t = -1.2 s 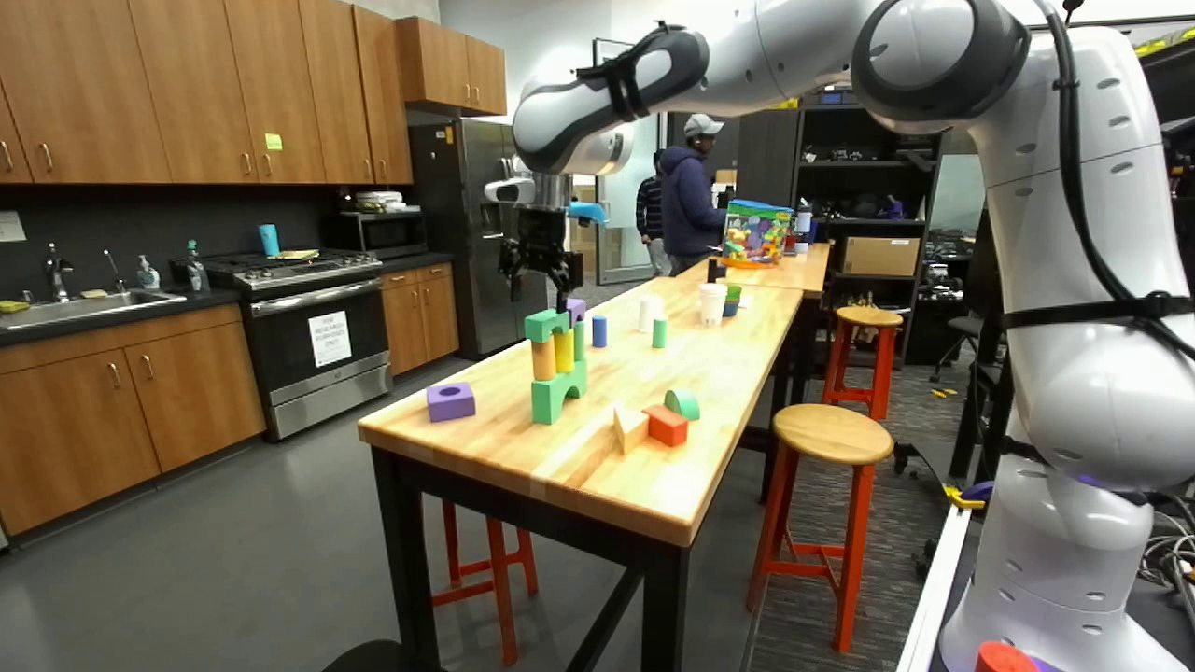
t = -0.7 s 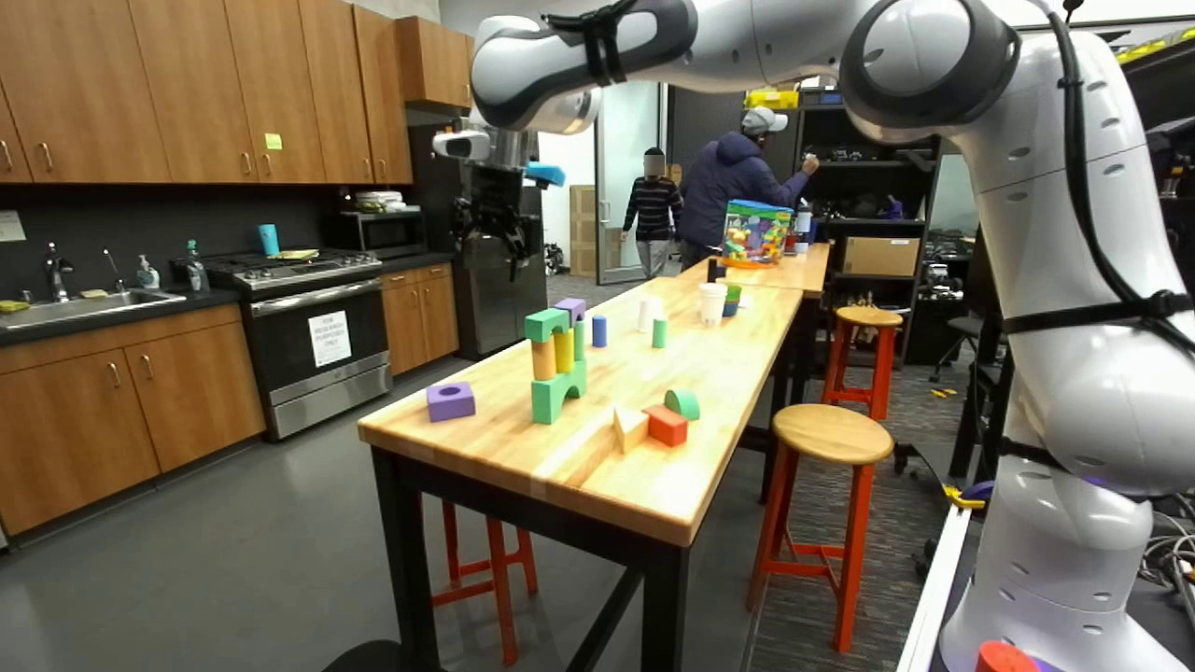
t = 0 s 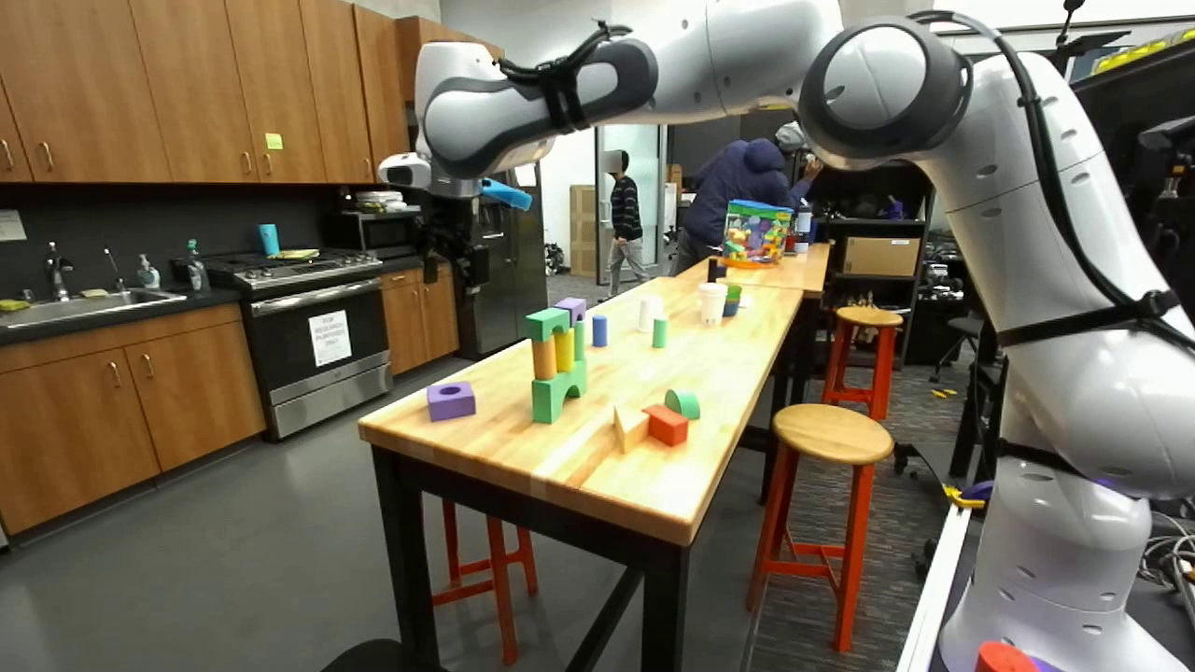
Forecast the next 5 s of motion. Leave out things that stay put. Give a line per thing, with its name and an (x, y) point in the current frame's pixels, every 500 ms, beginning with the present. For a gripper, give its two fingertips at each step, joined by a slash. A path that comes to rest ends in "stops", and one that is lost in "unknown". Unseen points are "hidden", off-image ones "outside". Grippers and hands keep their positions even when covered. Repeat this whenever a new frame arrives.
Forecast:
gripper: (432, 283)/(467, 305) (450, 259)/(469, 286) (455, 239)/(465, 270) (470, 242)/(470, 272) (538, 226)/(523, 252) (613, 214)/(589, 239) (606, 241)/(579, 267) (614, 243)/(585, 270) (648, 233)/(613, 258) (688, 206)/(653, 230) (718, 217)/(684, 240)

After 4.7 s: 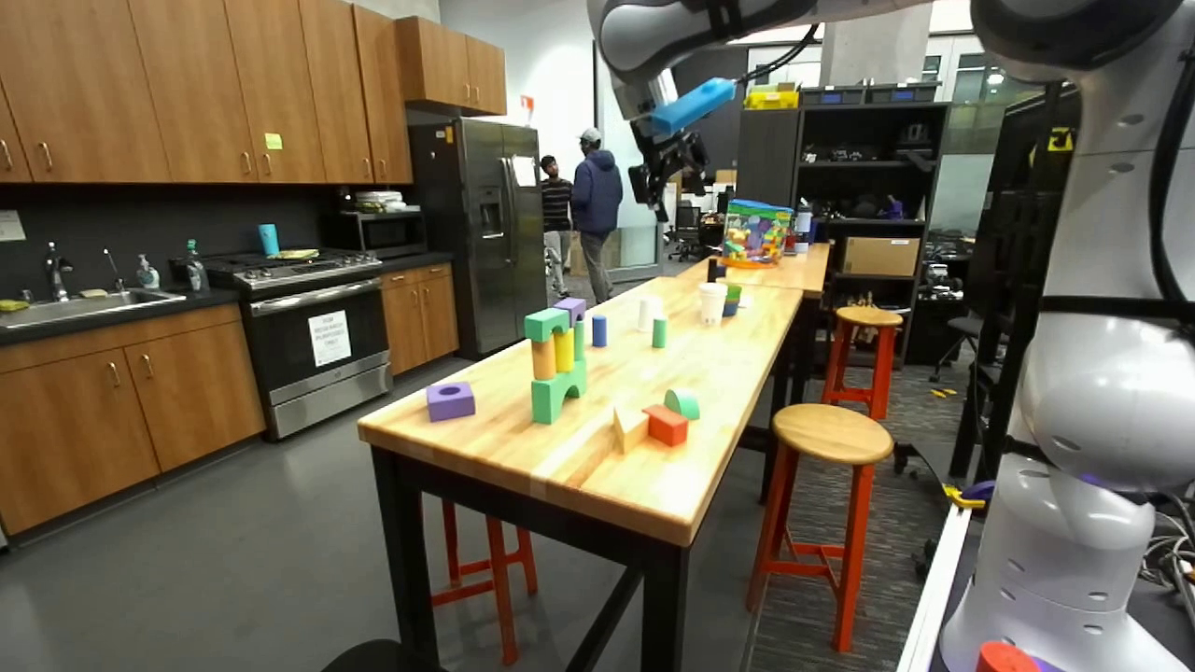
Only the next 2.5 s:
gripper: (700, 198)/(666, 222) (724, 244)/(691, 267) (731, 272)/(700, 297) (719, 279)/(686, 300) (703, 278)/(684, 290) (702, 278)/(692, 289)

